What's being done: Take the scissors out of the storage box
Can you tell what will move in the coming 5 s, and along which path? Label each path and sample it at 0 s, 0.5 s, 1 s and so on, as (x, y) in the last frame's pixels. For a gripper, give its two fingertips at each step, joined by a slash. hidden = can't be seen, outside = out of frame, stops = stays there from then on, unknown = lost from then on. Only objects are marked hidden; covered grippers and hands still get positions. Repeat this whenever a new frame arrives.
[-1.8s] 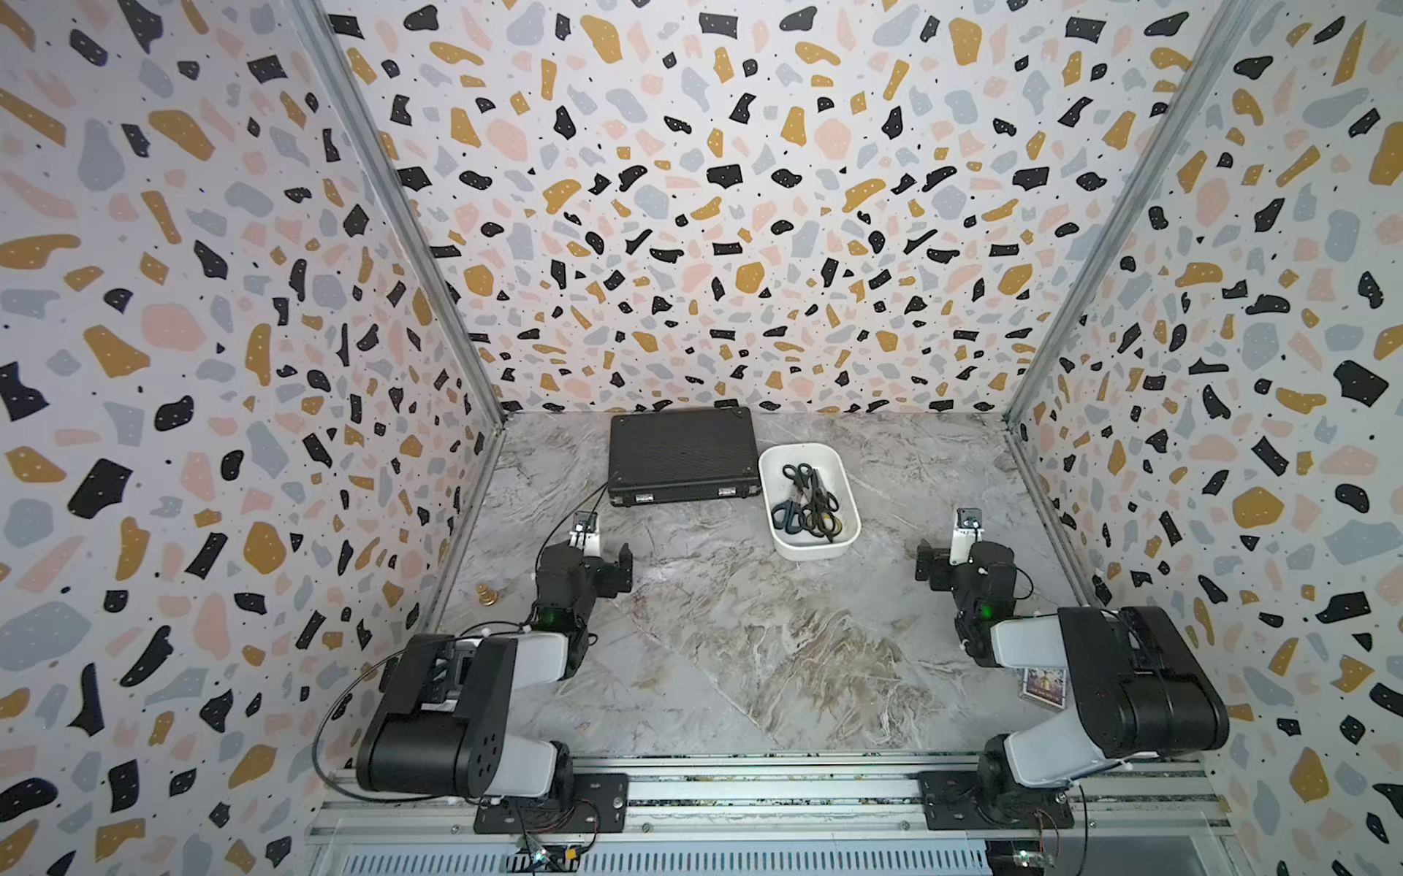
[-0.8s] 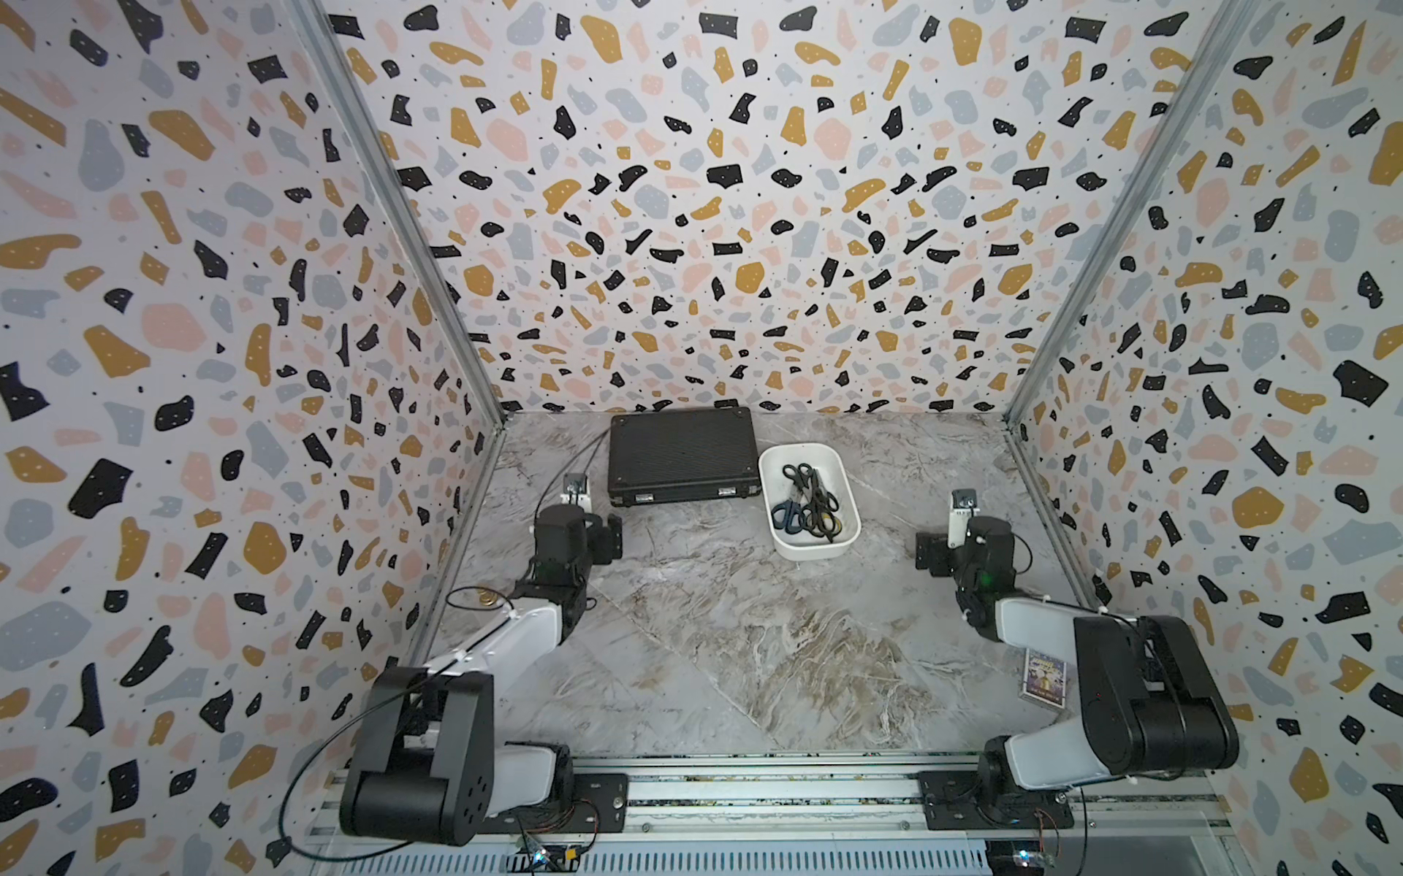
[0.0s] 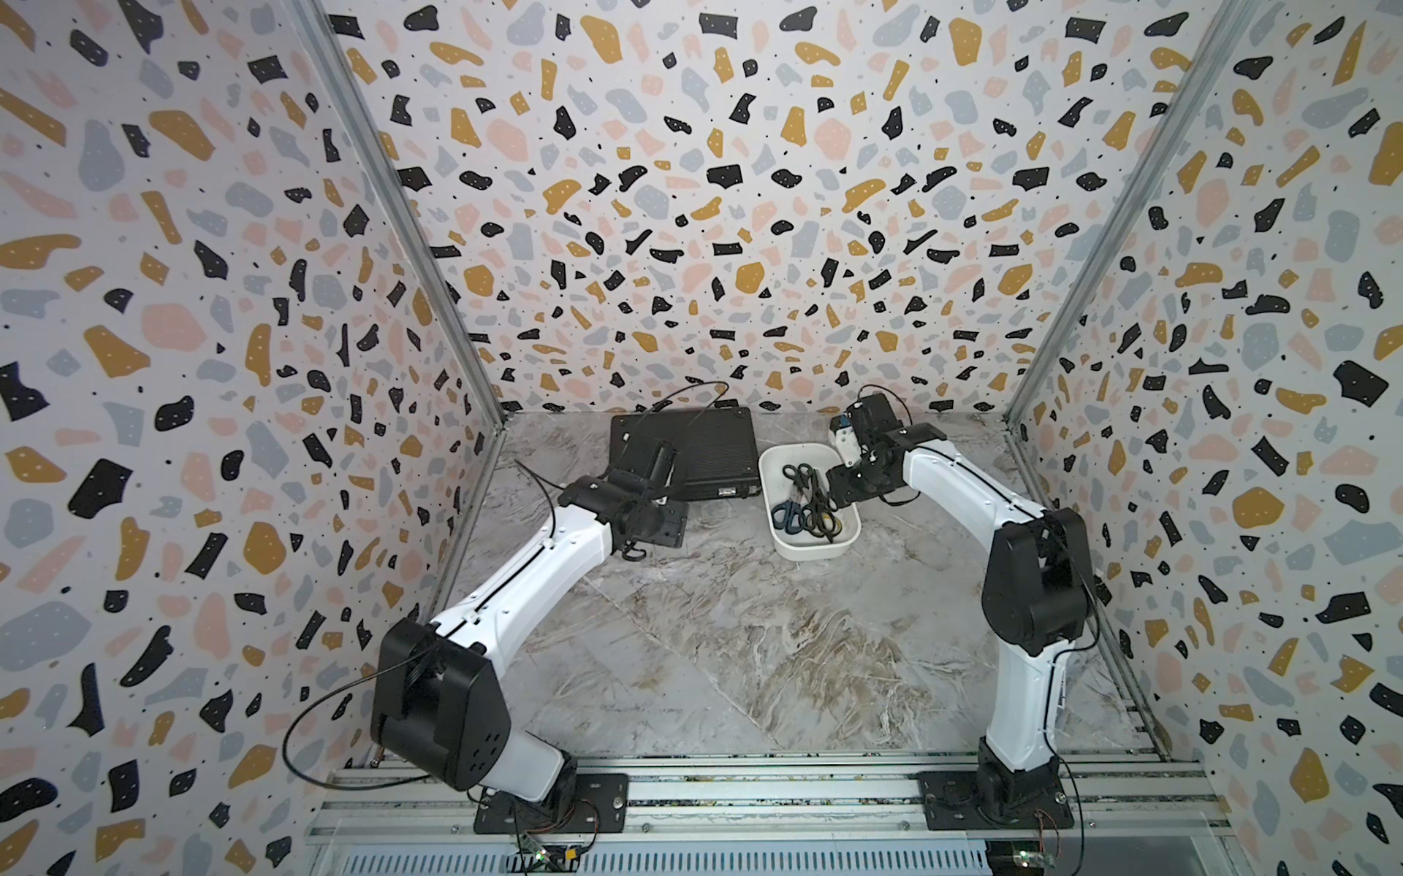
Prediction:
small dark-handled scissors: (813, 495) (813, 495) (813, 495) (813, 495) (813, 495) (817, 488) (873, 528) (897, 581) (901, 596) stops
left gripper: (664, 528)/(680, 530) (666, 543)/(682, 545) (669, 557)/(684, 560) (669, 557)/(684, 559) (669, 555)/(684, 557) (674, 552)/(689, 554) (708, 542)/(723, 544) (736, 520)/(752, 524) (757, 515)/(773, 519) (779, 516)/(794, 520) (794, 519)/(810, 521)
right gripper: (831, 493)/(844, 491) (819, 493)/(833, 492) (807, 493)/(823, 493) (807, 498)/(821, 498) (809, 499)/(819, 499) (815, 491)/(821, 491) (869, 534)/(876, 534) (893, 591)/(900, 591) (894, 607)/(902, 607) (894, 594)/(905, 594) (890, 569)/(906, 569)

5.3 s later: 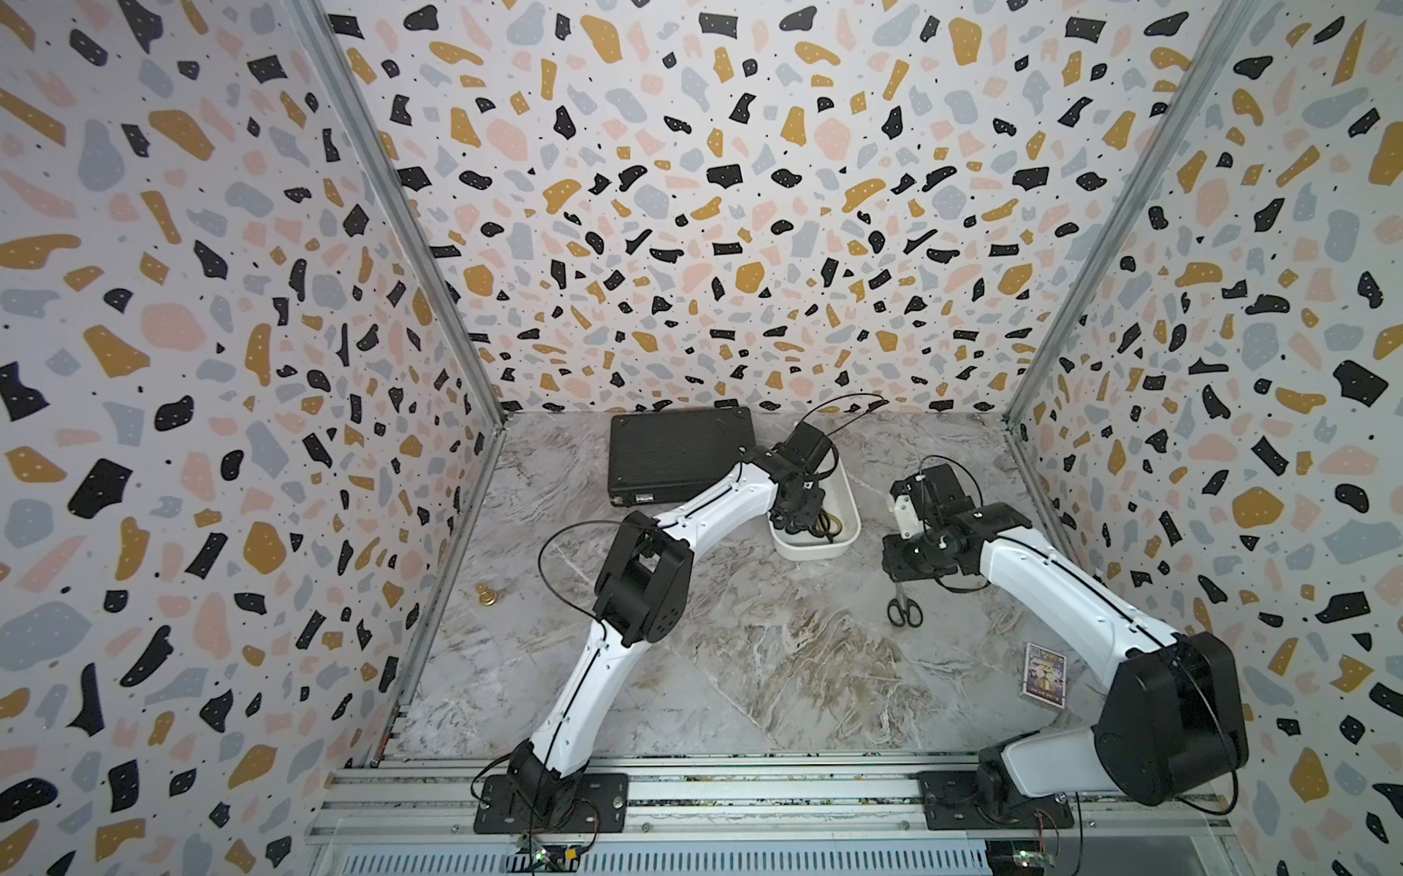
all-black scissors: (816, 506) (813, 504) (809, 502) (821, 549) (834, 599) (846, 615) stops
left gripper: (796, 519)/(811, 521) (800, 518)/(811, 520) (800, 515)/(807, 517) (810, 563)/(817, 565) (821, 614)/(828, 616) (838, 628)/(845, 631) (844, 625)/(855, 627) (827, 601)/(842, 604) (800, 559)/(815, 561) (791, 530)/(806, 532) (785, 519)/(800, 521)
right gripper: (888, 569)/(903, 569) (889, 569)/(904, 569) (890, 569)/(905, 569) (902, 558)/(918, 558) (915, 546)/(931, 546) (916, 545)/(932, 545) (916, 545)/(932, 545) (916, 545)/(931, 545) (914, 543)/(930, 543) (902, 546)/(918, 546) (895, 542)/(910, 542)

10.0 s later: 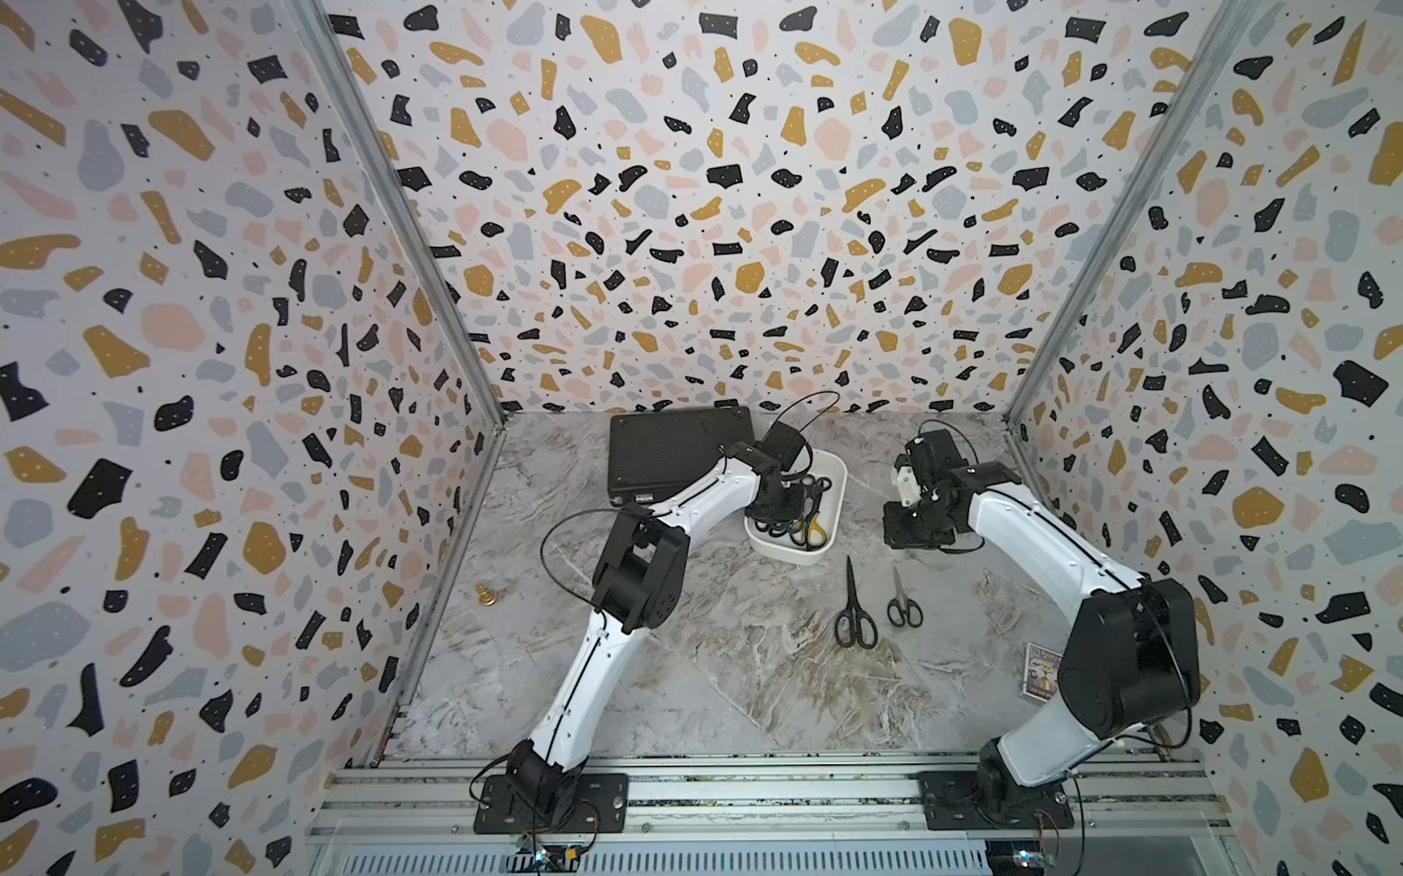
blue-handled scissors: (778, 504) (778, 504) (779, 498) (775, 492) (747, 571) (763, 624) (792, 611) stops
left gripper: (772, 515)/(787, 517) (772, 519)/(785, 521) (777, 515)/(783, 517) (773, 505)/(780, 508) (744, 584)/(751, 586) (759, 637)/(766, 639) (788, 624)/(794, 627) (793, 622)/(803, 625) (786, 598)/(803, 601) (777, 518)/(795, 520) (771, 522)/(788, 525)

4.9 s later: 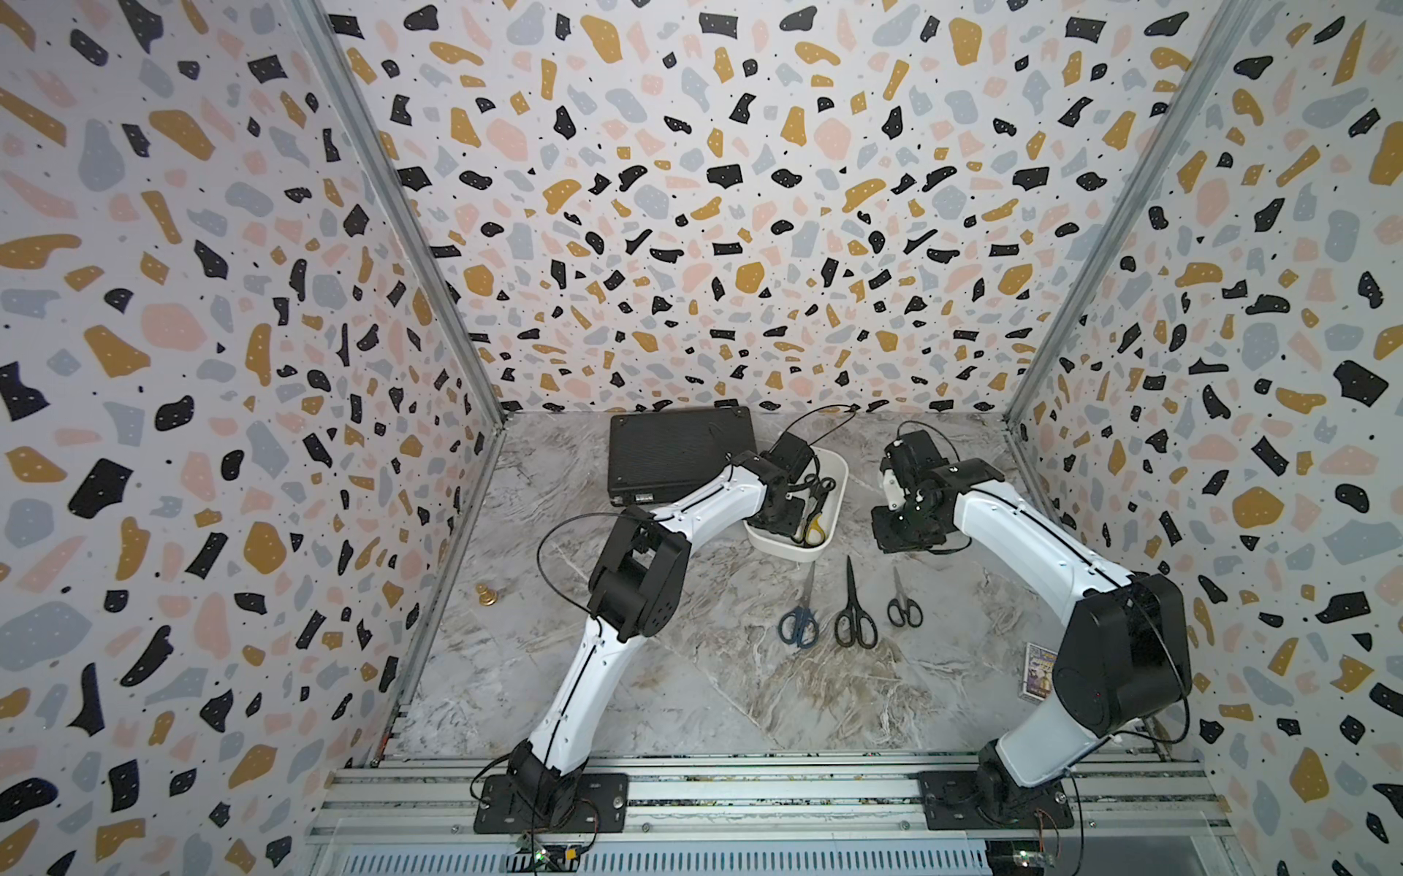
large black-handled steel scissors: (778, 506) (778, 506) (778, 506) (778, 505) (775, 496) (756, 490) (725, 602) (744, 603) (752, 611) stops
left gripper: (772, 523)/(789, 526) (770, 518)/(786, 522) (769, 517)/(783, 521) (772, 514)/(779, 516) (770, 508)/(777, 510) (752, 503)/(758, 505) (720, 613)/(727, 615) (739, 614)/(746, 616) (746, 619)/(756, 621) (770, 546)/(785, 548) (780, 518)/(796, 522)
right gripper: (877, 541)/(892, 541) (873, 537)/(889, 537) (871, 531)/(886, 531) (871, 529)/(886, 529) (875, 525)/(891, 525) (879, 521)/(894, 521) (877, 519)/(892, 519) (877, 519)/(892, 519) (873, 515)/(889, 515) (871, 508)/(886, 508) (866, 506)/(881, 506)

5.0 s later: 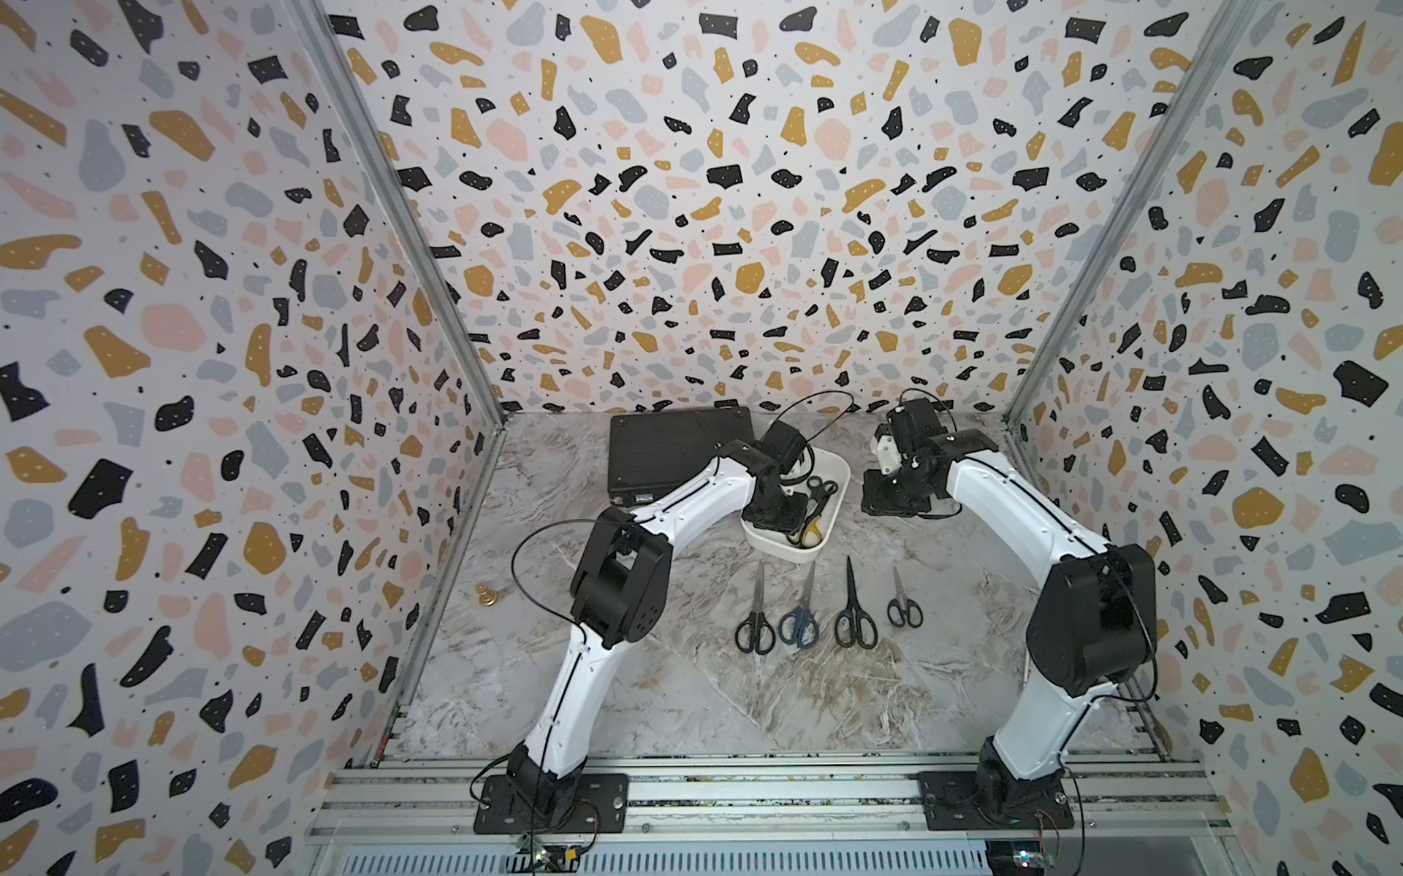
yellow and black scissors: (811, 517) (811, 517) (811, 517) (816, 498) (779, 496) (698, 574) (695, 608) (706, 613) stops
left gripper: (780, 519)/(796, 523) (782, 509)/(797, 513) (792, 523)/(803, 527) (804, 505)/(812, 509) (763, 505)/(769, 507) (683, 585)/(690, 588) (681, 619)/(688, 621) (697, 616)/(706, 618) (725, 541)/(739, 543) (732, 505)/(748, 508) (721, 504)/(736, 507)
right gripper: (866, 506)/(881, 506) (861, 508)/(877, 508) (860, 510)/(875, 510) (861, 512)/(876, 512) (867, 512)/(882, 512) (868, 508)/(883, 508) (868, 506)/(883, 506) (868, 506)/(884, 506) (870, 506)/(885, 506) (859, 496)/(874, 497) (838, 478)/(853, 481)

